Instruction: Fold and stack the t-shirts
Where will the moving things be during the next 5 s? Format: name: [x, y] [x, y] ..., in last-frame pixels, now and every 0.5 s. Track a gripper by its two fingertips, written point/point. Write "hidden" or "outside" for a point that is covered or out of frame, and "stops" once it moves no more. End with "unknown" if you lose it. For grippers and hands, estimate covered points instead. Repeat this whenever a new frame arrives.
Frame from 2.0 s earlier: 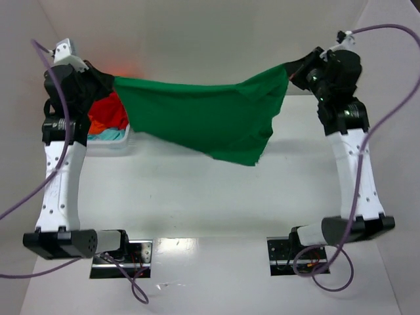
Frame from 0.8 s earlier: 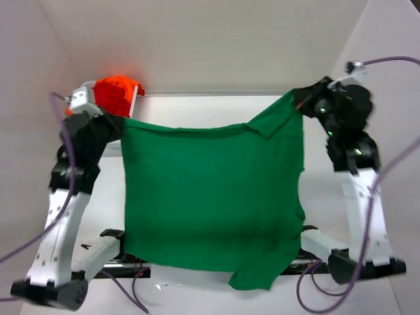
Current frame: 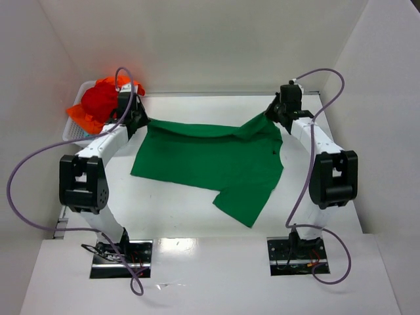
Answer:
green t-shirt: [218, 161] [212, 150] [211, 148] [210, 151] [209, 154] [209, 156] [209, 158] stops
robot's left gripper: [146, 118]/[146, 118] [144, 92]/[144, 92] [146, 90]/[146, 90] [145, 94]/[145, 94] [141, 103]/[141, 103] [139, 107]/[139, 107] [139, 110]/[139, 110] [139, 113]/[139, 113] [143, 126]/[143, 126] [143, 127]/[143, 127] [141, 122]/[157, 118]
robot's right gripper: [267, 113]/[267, 113] [268, 90]/[268, 90] [265, 89]/[265, 89] [262, 115]/[262, 115] [260, 111]/[260, 111] [261, 124]/[261, 124] [262, 140]/[262, 140] [265, 146]/[265, 146] [266, 154]/[266, 154] [265, 158]/[265, 158] [264, 137]/[273, 146]

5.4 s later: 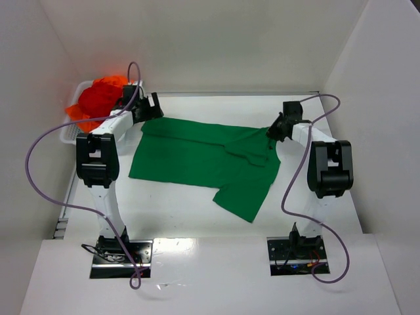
green t-shirt: [210, 159] [215, 154] [220, 148] [223, 145] stops
robot's left gripper: [146, 118]/[163, 114] [164, 118]/[181, 116] [162, 120]/[179, 118] [160, 129]/[176, 127] [154, 133]/[171, 128] [147, 156]/[165, 149] [147, 167]/[163, 157] [147, 168]/[163, 157] [147, 169]/[163, 158] [147, 170]/[163, 159] [149, 174]/[163, 164]
robot's right gripper: [268, 134]/[268, 135] [267, 138]/[267, 138] [268, 121]/[268, 121] [271, 117]/[274, 119] [276, 112]/[289, 121] [275, 145]/[289, 156] [273, 161]/[288, 176] [275, 170]/[287, 182] [276, 176]/[285, 186] [279, 182]/[279, 182] [279, 176]/[279, 176]

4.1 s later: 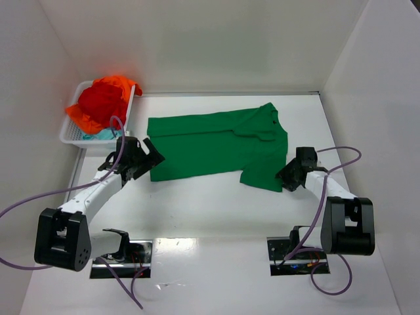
green t-shirt: [223, 145] [223, 145] [223, 145] [222, 144] [222, 141] [221, 138] [220, 136] [219, 133] [218, 131] stops
robot's left gripper: [147, 169]/[163, 158] [147, 170]/[163, 160] [148, 175]/[163, 166] [148, 177]/[160, 168] [150, 179]/[161, 172] [153, 176]/[153, 176] [145, 150]/[145, 150] [145, 144]/[145, 144] [145, 135]/[145, 135] [145, 130]/[145, 130] [146, 128]/[146, 128]
robot's right gripper: [277, 178]/[283, 185] [279, 182]/[279, 182] [279, 175]/[279, 175] [278, 176]/[278, 176] [278, 176]/[278, 176] [279, 172]/[279, 172] [283, 147]/[283, 147] [284, 127]/[284, 127] [278, 121]/[278, 121] [276, 120]/[276, 120] [275, 117]/[275, 117]

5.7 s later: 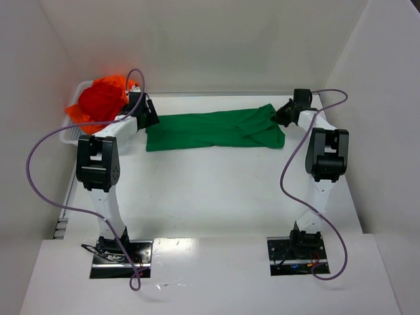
green t-shirt: [218, 129] [218, 129] [218, 129] [218, 129] [218, 128] [217, 126] [217, 124] [218, 126] [216, 139] [221, 161] [222, 163]
robot's left gripper: [141, 126]/[155, 120] [156, 122]/[172, 117] [163, 131]/[178, 127] [166, 134]/[180, 130] [167, 136]/[181, 132] [167, 135]/[181, 131] [168, 135]/[180, 132] [170, 141]/[185, 139] [186, 168]/[202, 168] [208, 203]/[222, 208] [222, 208]/[237, 212]
robot's right gripper: [272, 118]/[272, 118] [270, 112]/[270, 112] [267, 112]/[276, 122] [255, 115]/[264, 124] [246, 126]/[255, 135] [245, 119]/[252, 127] [246, 119]/[252, 124] [247, 118]/[254, 125] [249, 122]/[257, 129] [249, 122]/[258, 130] [234, 117]/[243, 124]

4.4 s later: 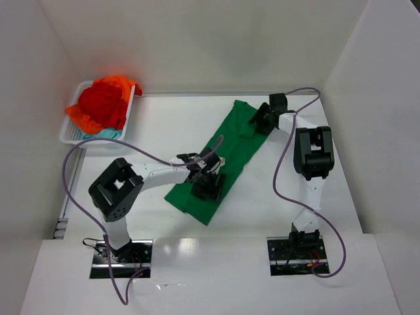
robot's left gripper: [205, 200]/[219, 203] [221, 208]/[235, 213] [230, 205]/[244, 209] [218, 181]/[235, 186] [207, 199]/[225, 201] [212, 203]/[230, 205] [216, 204]/[233, 206] [213, 206]/[229, 208] [210, 206]/[227, 208] stops
robot's right gripper: [249, 123]/[258, 130] [237, 118]/[246, 125] [226, 114]/[235, 120] [228, 103]/[239, 111] [228, 124]/[240, 131] [229, 127]/[236, 131] [225, 127]/[233, 131] stops

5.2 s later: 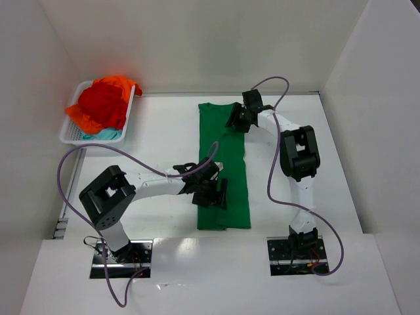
robot's left gripper: [208, 207]/[225, 209] [208, 207]/[225, 209] [208, 207]/[225, 209] [208, 207]/[225, 209] [200, 207]/[218, 208] [179, 186]/[197, 183] [183, 202]/[202, 201] [185, 203]/[203, 202] [184, 204]/[203, 204] [185, 216]/[204, 217] [186, 222]/[205, 224]
robot's right gripper: [226, 126]/[235, 130] [229, 128]/[233, 130] [225, 127]/[225, 127] [202, 133]/[209, 135] [220, 112]/[233, 117] [236, 128]/[253, 136] [236, 173]/[251, 181] [237, 207]/[253, 214] [242, 213]/[259, 221] [240, 220]/[254, 226] [240, 224]/[248, 227]

